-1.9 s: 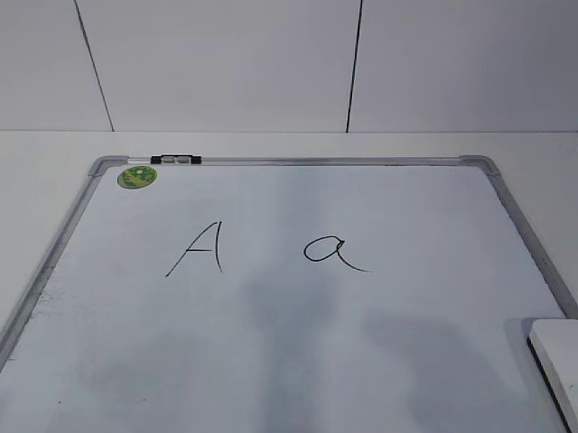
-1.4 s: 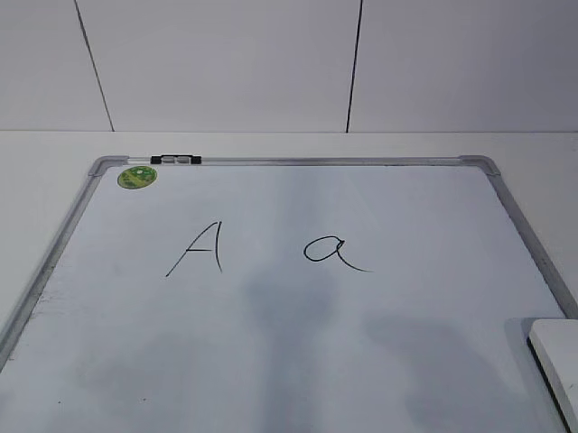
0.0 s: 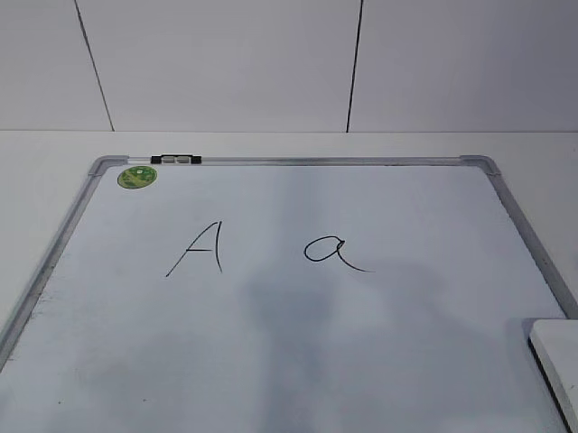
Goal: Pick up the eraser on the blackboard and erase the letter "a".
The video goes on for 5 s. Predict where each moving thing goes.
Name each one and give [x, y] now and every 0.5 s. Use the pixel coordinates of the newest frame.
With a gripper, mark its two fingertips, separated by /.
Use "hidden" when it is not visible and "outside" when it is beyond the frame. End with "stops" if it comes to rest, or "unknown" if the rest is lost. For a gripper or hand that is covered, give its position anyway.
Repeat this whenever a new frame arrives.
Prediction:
right gripper: outside outside outside outside outside outside outside outside outside [576, 381]/[576, 375] [564, 388]/[576, 382]

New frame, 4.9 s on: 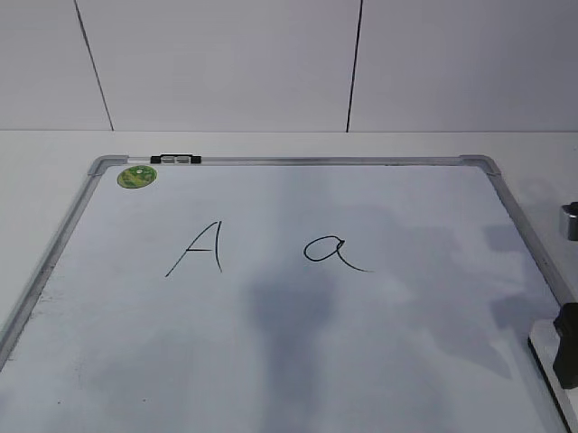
white whiteboard eraser: [576, 378] [576, 378] [576, 378] [576, 378] [576, 378] [576, 374] [576, 353] [576, 342] stops
right gripper: [565, 388]/[576, 382] [559, 391]/[576, 384] [553, 395]/[576, 386] [551, 400]/[576, 389] [553, 401]/[576, 388] [554, 397]/[576, 384] [561, 380]/[576, 368] [568, 372]/[576, 360] [574, 377]/[576, 364] stops

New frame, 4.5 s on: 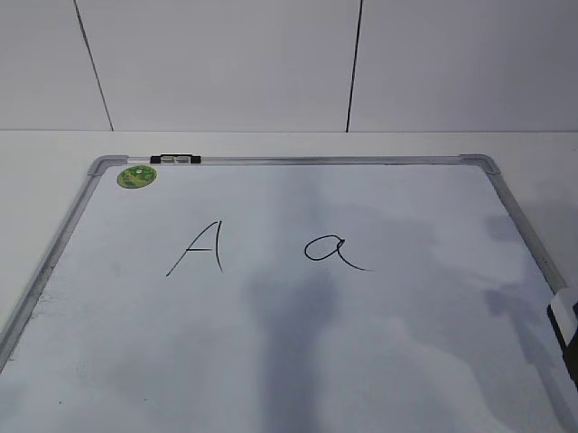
left gripper: outside outside outside outside [14, 261]/[0, 262] [25, 267]/[4, 268] [40, 278]/[9, 279] [42, 285]/[14, 286] [34, 284]/[10, 285] [39, 291]/[16, 292] [39, 291]/[23, 292]

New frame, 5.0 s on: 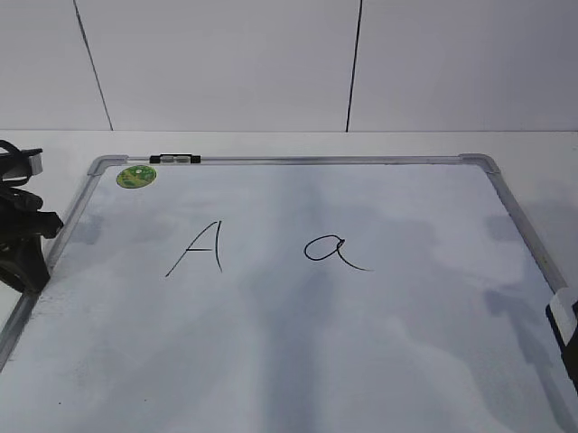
white whiteboard eraser: [576, 345] [553, 317] [528, 290] [463, 259] [397, 240] [376, 244] [367, 254] [350, 261] [319, 279] [317, 278] [314, 277]
right gripper: [573, 378]/[576, 364] [535, 339]/[568, 325] [496, 300]/[558, 286] [426, 263]/[497, 243] [365, 246]/[424, 223] [346, 252]/[401, 229] [337, 264]/[390, 239] [322, 271]/[372, 242] [288, 290]/[334, 253] [286, 290]/[332, 252] [284, 290]/[330, 251]

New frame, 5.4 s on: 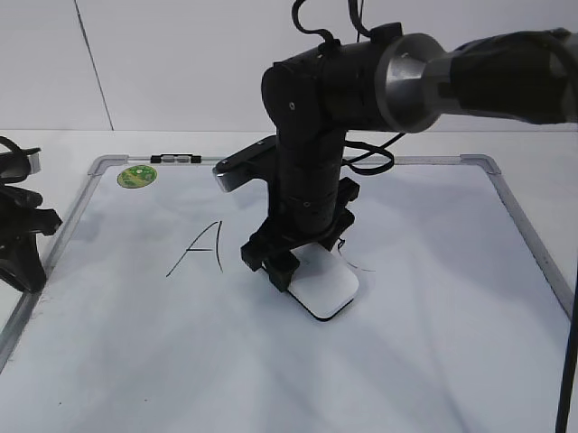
white whiteboard eraser: [312, 276] [346, 256] [349, 255] [331, 267] [381, 243] [433, 238] [511, 262] [529, 267] [526, 267] stops
right gripper: [282, 290]/[328, 251] [318, 267]/[367, 235] [321, 267]/[369, 234] [302, 280]/[349, 243] [355, 253]/[405, 225] [402, 246]/[458, 217] [477, 266]/[543, 247] [495, 269]/[563, 258] [493, 270]/[560, 261] [489, 267]/[558, 261] [496, 252]/[561, 247]

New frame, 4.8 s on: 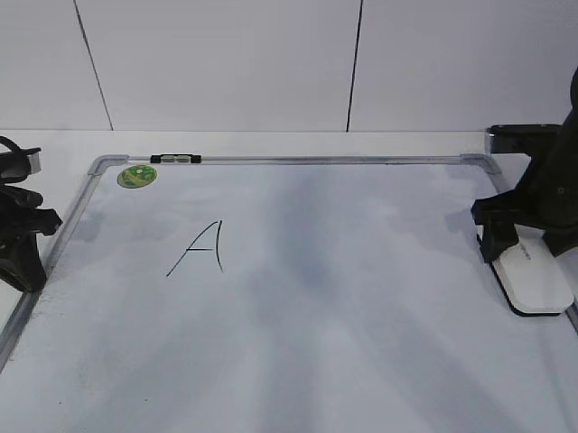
right gripper: [488, 262]/[555, 256] [504, 241]/[568, 238] [558, 191]/[576, 189] outside outside outside outside outside outside outside outside

